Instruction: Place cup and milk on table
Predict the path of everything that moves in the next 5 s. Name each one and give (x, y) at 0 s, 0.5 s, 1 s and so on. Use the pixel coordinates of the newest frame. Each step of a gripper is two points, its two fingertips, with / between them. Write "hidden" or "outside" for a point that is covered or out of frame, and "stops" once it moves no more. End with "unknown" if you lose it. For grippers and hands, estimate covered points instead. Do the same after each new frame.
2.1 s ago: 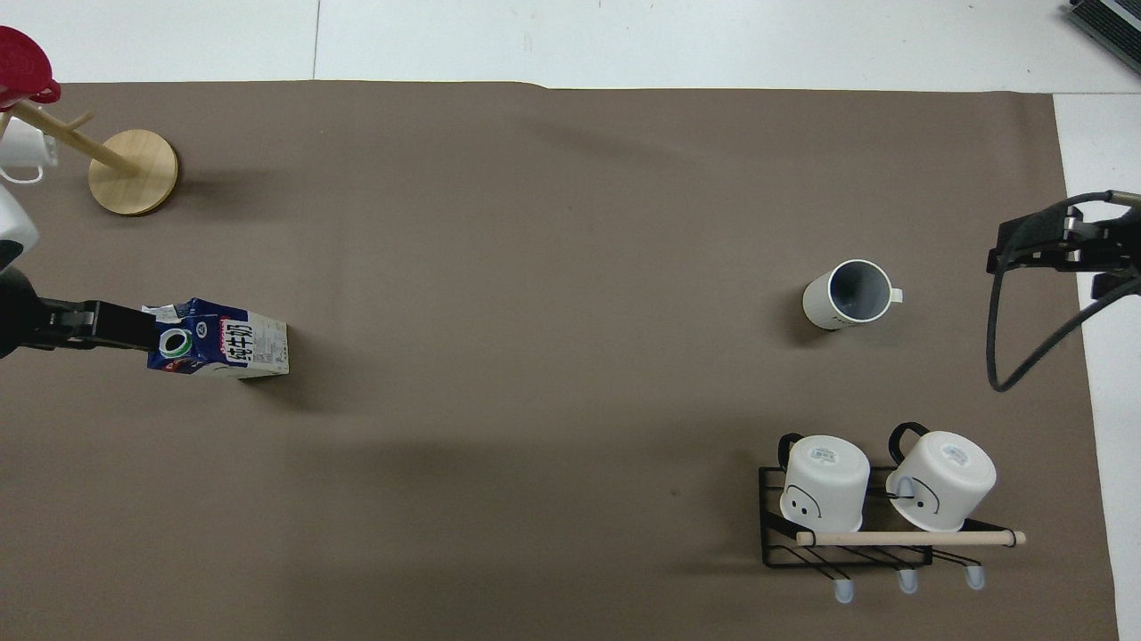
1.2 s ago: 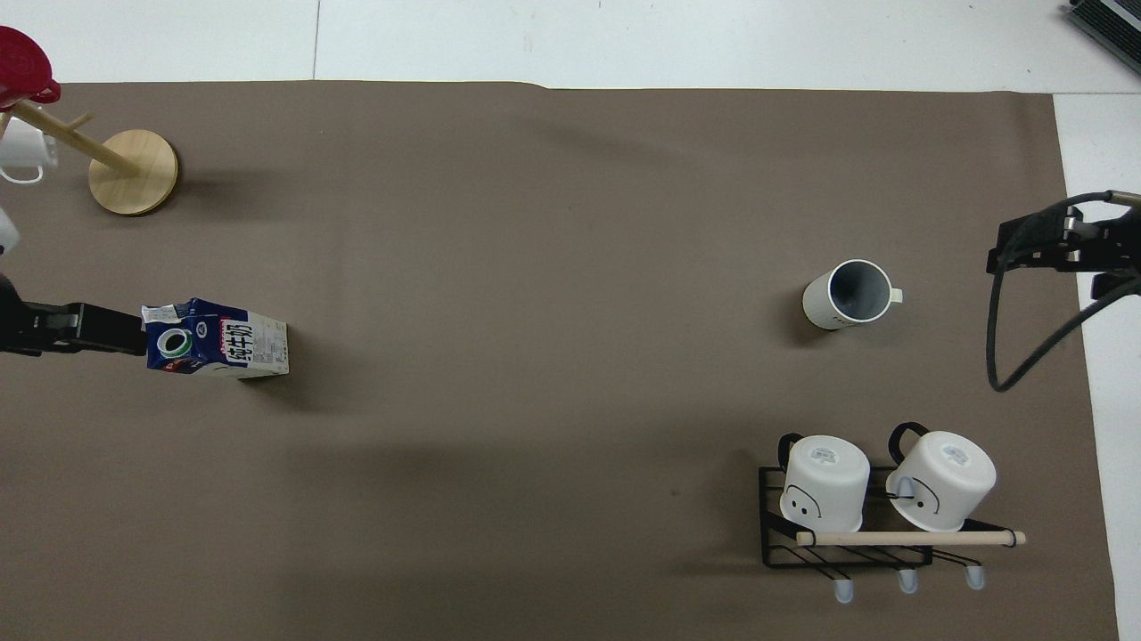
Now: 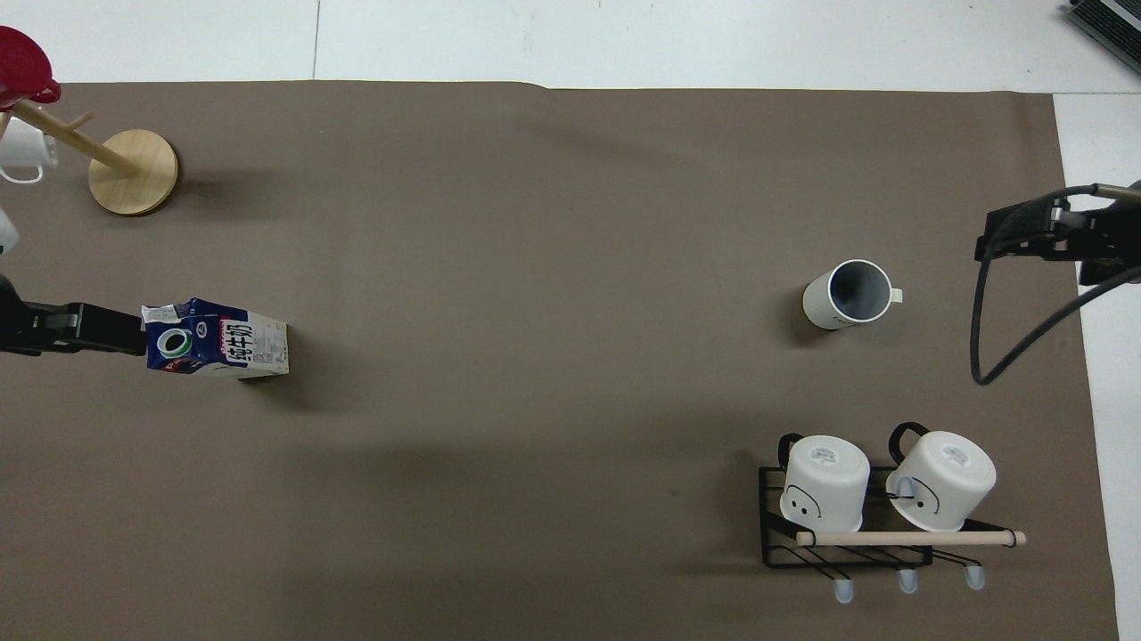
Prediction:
robot's right gripper: (1077, 274)/(980, 251) (1078, 268)/(980, 246) (1078, 262)/(981, 240) (1076, 254)/(979, 231) (1062, 244)/(968, 222) (973, 226)/(891, 211) (900, 246)/(825, 236) (870, 268)/(801, 260) (851, 282)/(787, 275) (848, 294)/(789, 289) (826, 302)/(802, 300)

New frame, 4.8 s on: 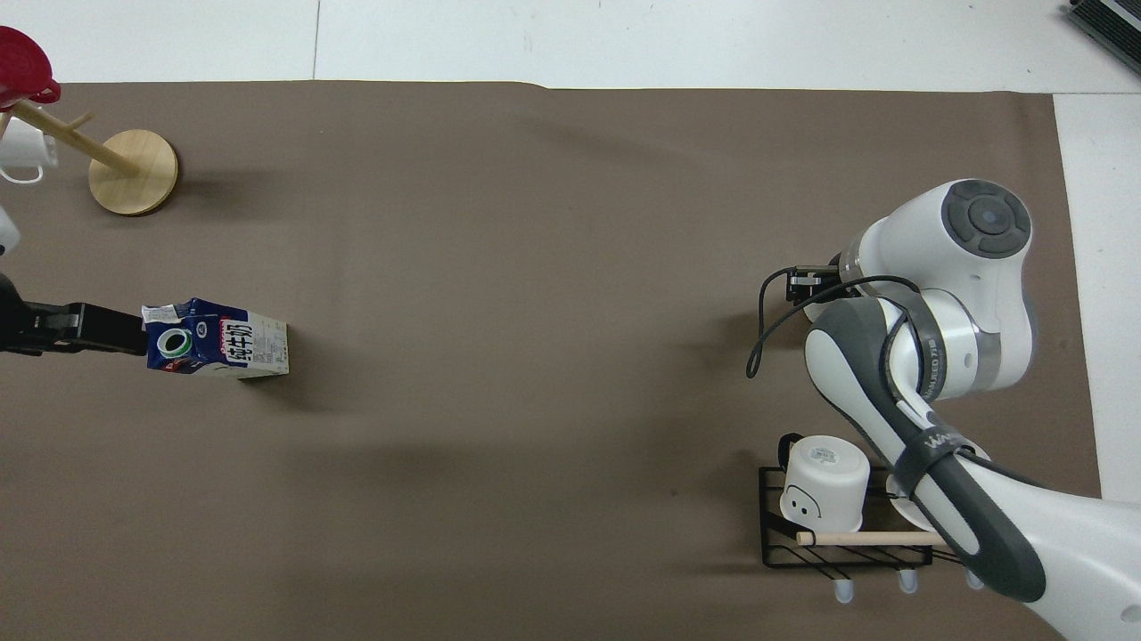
white cup with grey interior: (850, 296) (854, 292) hidden hidden hidden hidden hidden hidden (604, 319) stops
blue and white milk carton: (217, 338) (217, 338) (217, 338) (217, 338) (217, 338) (217, 338) (217, 338) (219, 338) (218, 333) (351, 325) (464, 316)
robot's left gripper: (136, 342)/(37, 344) (135, 342)/(36, 344) (135, 342)/(35, 344) (137, 345)/(38, 347) (192, 346)/(106, 348) (221, 340)/(142, 342) (216, 331)/(153, 333) (209, 329)/(165, 330) (211, 316)/(169, 321) (368, 304)/(327, 312) (465, 299)/(425, 306)
robot's right gripper: (829, 302)/(796, 299) (818, 297)/(815, 296) (812, 270)/(809, 269) (691, 285)/(688, 285) (587, 305)/(584, 305) (569, 307)/(566, 307) (573, 320)/(570, 320) (597, 318)/(552, 317) (682, 268)/(609, 256) (895, 235)/(810, 212) (1059, 274)/(964, 253)

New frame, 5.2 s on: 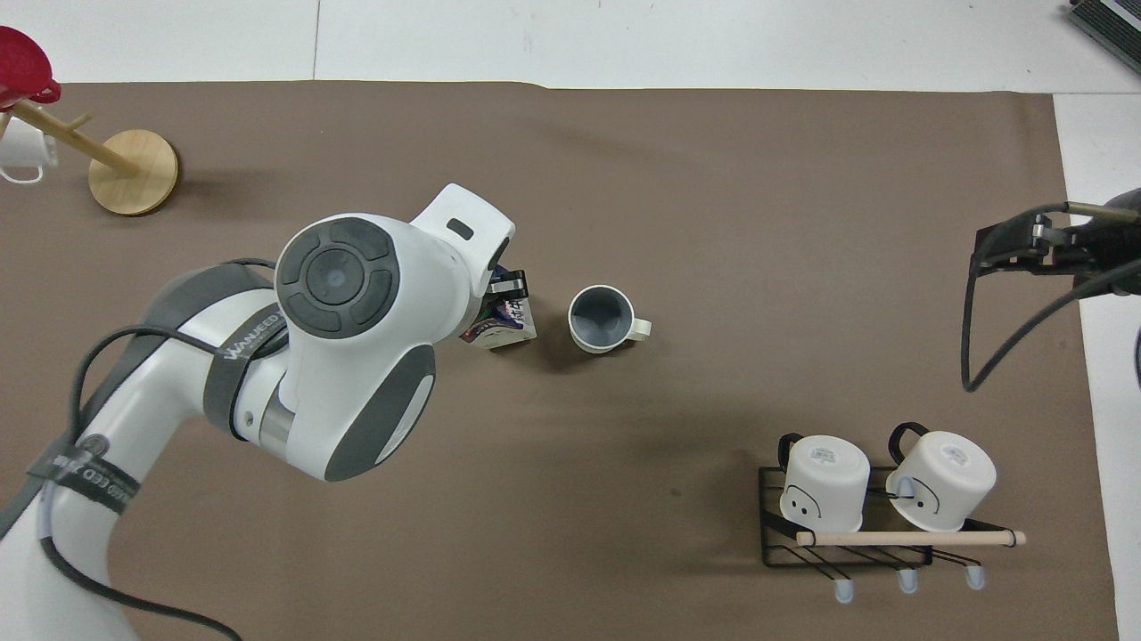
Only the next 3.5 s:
robot's left gripper: (495, 292)/(456, 300) (509, 303)/(469, 310) (506, 304)/(462, 311) (514, 300)/(439, 311) (404, 310)/(318, 314) (242, 328)/(151, 326) (201, 342)/(107, 338) (198, 342)/(104, 338)
robot's right gripper: (1072, 288)/(976, 267) (1084, 312)/(984, 292) stops

